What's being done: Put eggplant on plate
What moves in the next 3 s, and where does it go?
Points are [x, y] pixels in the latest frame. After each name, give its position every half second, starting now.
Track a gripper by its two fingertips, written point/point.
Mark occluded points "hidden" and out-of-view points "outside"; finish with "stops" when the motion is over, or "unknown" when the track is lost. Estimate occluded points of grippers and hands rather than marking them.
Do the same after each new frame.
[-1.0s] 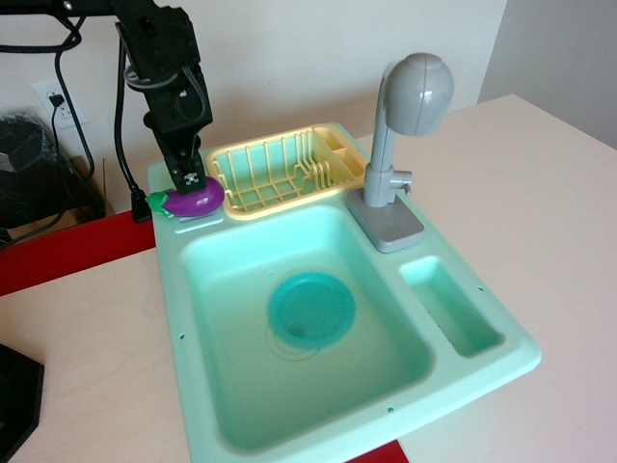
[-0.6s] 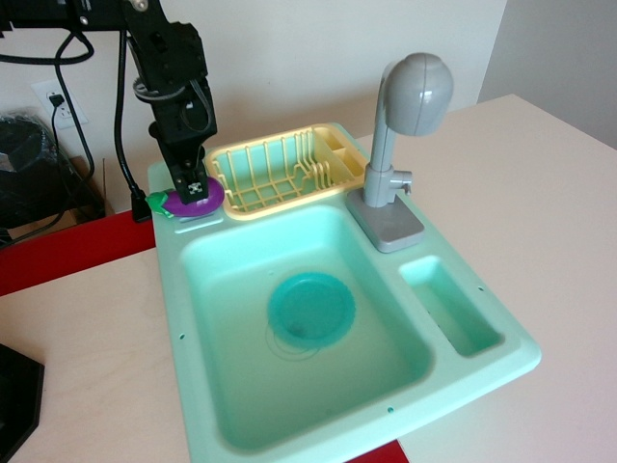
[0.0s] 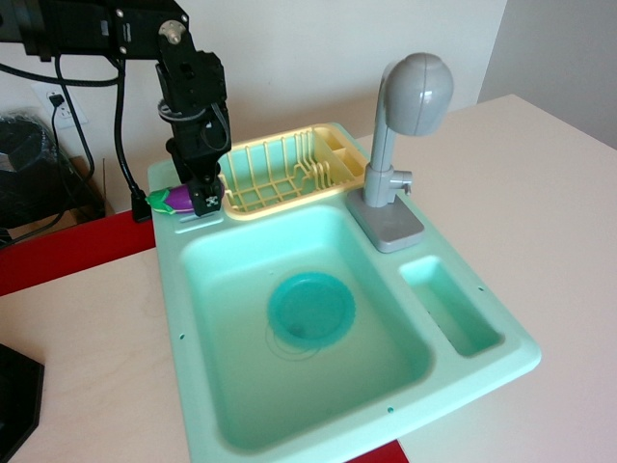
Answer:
purple toy eggplant: [187, 198] [191, 193] [207, 188] [244, 208] [280, 271] [301, 299] [312, 309]
black robot gripper: [211, 211]/[202, 181] [216, 212]/[207, 182] [231, 208]/[223, 179] [268, 233]/[259, 200] [304, 307]/[295, 264] [331, 338]/[320, 291] [345, 349]/[332, 298]

